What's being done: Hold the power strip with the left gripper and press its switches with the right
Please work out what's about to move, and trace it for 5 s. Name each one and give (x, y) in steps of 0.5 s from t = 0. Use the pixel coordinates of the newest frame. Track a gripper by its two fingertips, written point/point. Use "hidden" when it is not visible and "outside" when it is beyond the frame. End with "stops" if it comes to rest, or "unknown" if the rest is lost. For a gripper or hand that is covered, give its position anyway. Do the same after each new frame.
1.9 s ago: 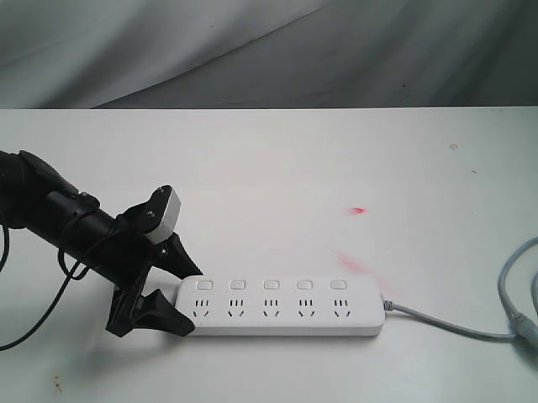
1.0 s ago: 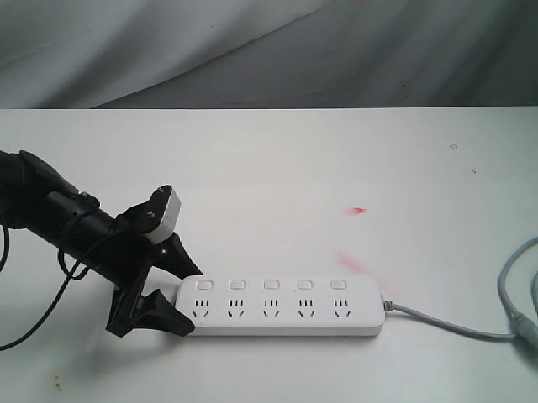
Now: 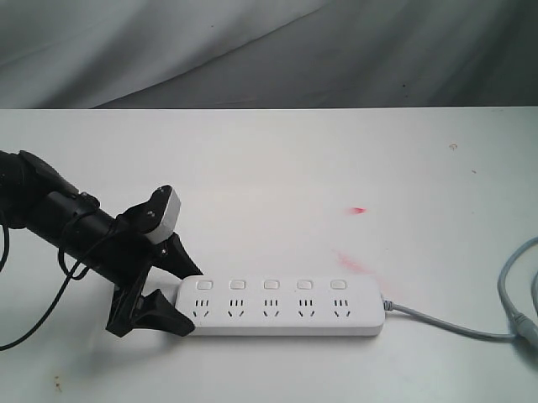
robot's left gripper: (201, 282)/(192, 330) (201, 282)/(192, 330) (201, 283)/(192, 329) (200, 279)/(187, 340) (194, 224)/(187, 290) (160, 106)/(161, 115) outside outside stops

